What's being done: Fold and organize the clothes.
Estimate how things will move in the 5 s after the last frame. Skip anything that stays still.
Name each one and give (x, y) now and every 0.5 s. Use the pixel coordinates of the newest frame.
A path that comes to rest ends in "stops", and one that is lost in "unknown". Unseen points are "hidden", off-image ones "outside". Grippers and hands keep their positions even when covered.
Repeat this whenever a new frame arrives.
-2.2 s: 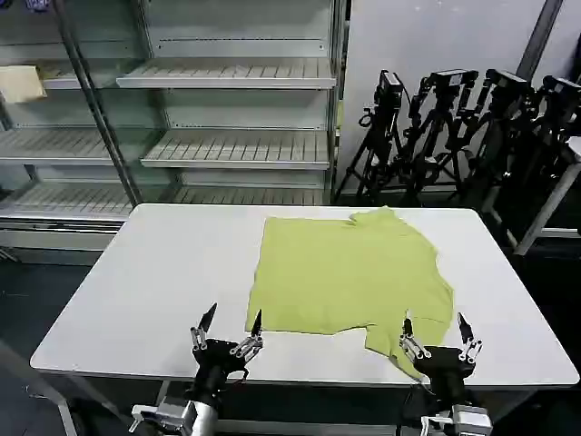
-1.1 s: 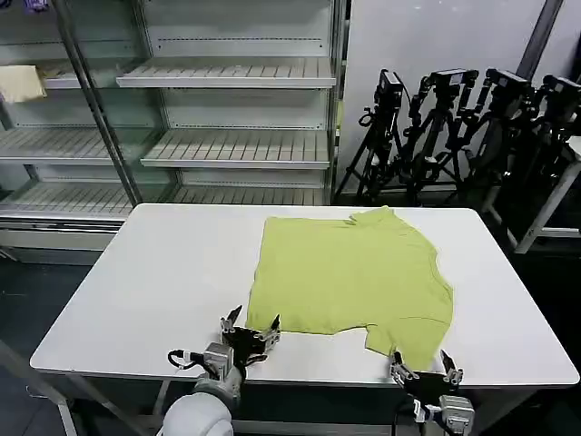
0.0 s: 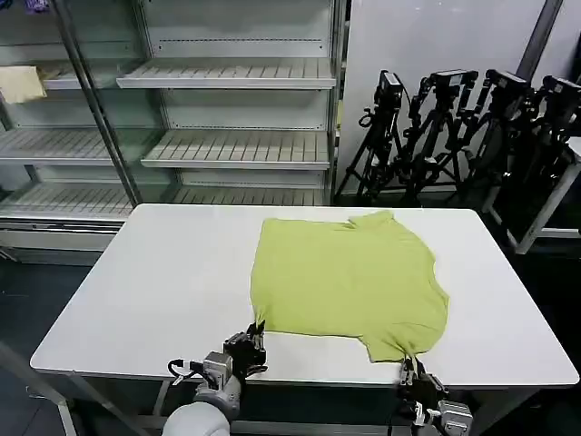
robot's left gripper: (258, 328) (247, 331) (244, 327) (247, 303) (256, 287) (254, 284) (255, 288) (248, 296) (252, 298) (253, 300) (248, 307)
robot's right gripper: (410, 362) (423, 361) (444, 336) (442, 302) (434, 282) (423, 291) (423, 295) (443, 297) (447, 312) (433, 320) (433, 326)

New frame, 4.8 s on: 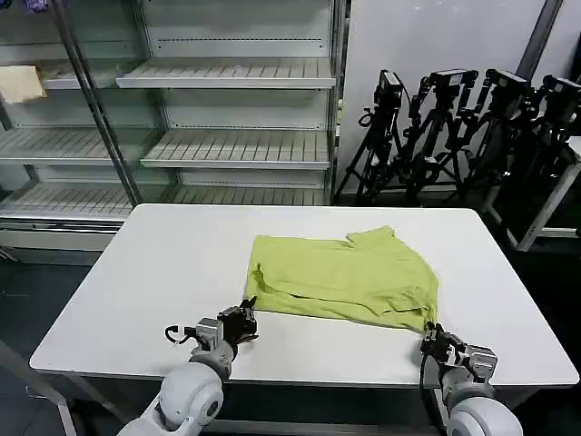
green T-shirt: (344, 278) (342, 292) (339, 312) (339, 312) (339, 312) (339, 312) (338, 312) (336, 312) (334, 308) (331, 305) (332, 302)
robot's left gripper: (250, 302) (245, 318) (239, 344) (217, 324) (228, 279) (244, 258) (247, 262) (245, 267) (246, 268) (244, 251) (239, 252)
robot's right gripper: (431, 323) (438, 334) (440, 352) (453, 324) (423, 278) (401, 254) (389, 247) (382, 250) (380, 253) (385, 241) (401, 233)

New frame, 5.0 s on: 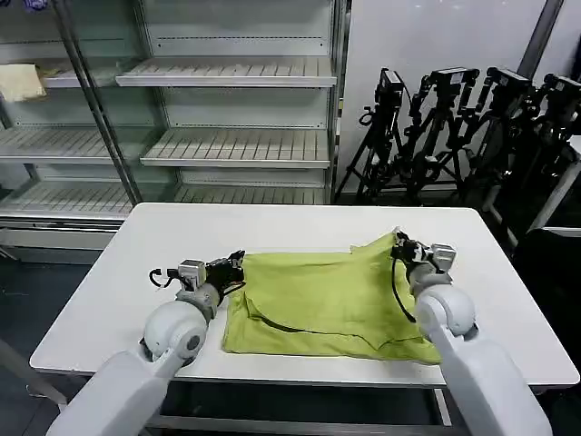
green T-shirt: (332, 302) (336, 310) (336, 321) (336, 325) (336, 325) (330, 324) (315, 322) (299, 320) (286, 314) (312, 314) (320, 315)
robot's left gripper: (239, 252) (236, 271) (240, 298) (236, 303) (248, 308) (254, 312) (251, 313) (207, 295) (203, 273) (264, 277) (311, 283)
robot's right gripper: (401, 233) (420, 258) (430, 301) (438, 317) (449, 325) (453, 328) (457, 328) (460, 325) (465, 329) stops

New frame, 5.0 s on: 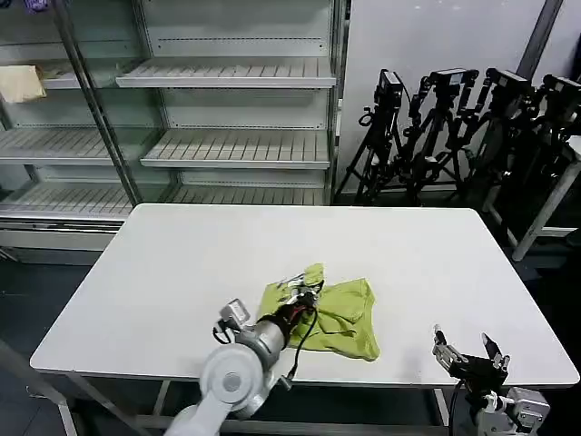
green T-shirt: (320, 315) (325, 316) (325, 318) (325, 319) (326, 319) (328, 319) (332, 318) (304, 313) (220, 291) (177, 273) (239, 282)
robot's left gripper: (311, 283) (336, 286) (339, 284) (283, 288) (279, 303) (291, 303) (291, 305) (275, 298) (179, 273) (164, 264) (286, 315)
robot's right gripper: (462, 333) (463, 333) (455, 327) (446, 324) (451, 326) (457, 327) (461, 329) (457, 326) (446, 317) (444, 312) (457, 318)

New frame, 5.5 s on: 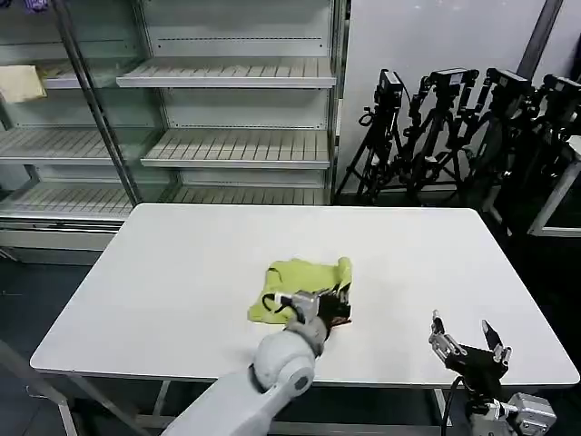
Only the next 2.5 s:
green T-shirt: (300, 291) (319, 291) (330, 292) stops
robot's left gripper: (342, 288) (372, 265) (327, 255) (264, 271) (244, 292) (234, 300)
robot's right gripper: (461, 320) (465, 317) (458, 310) (449, 310) (446, 310) (443, 305)

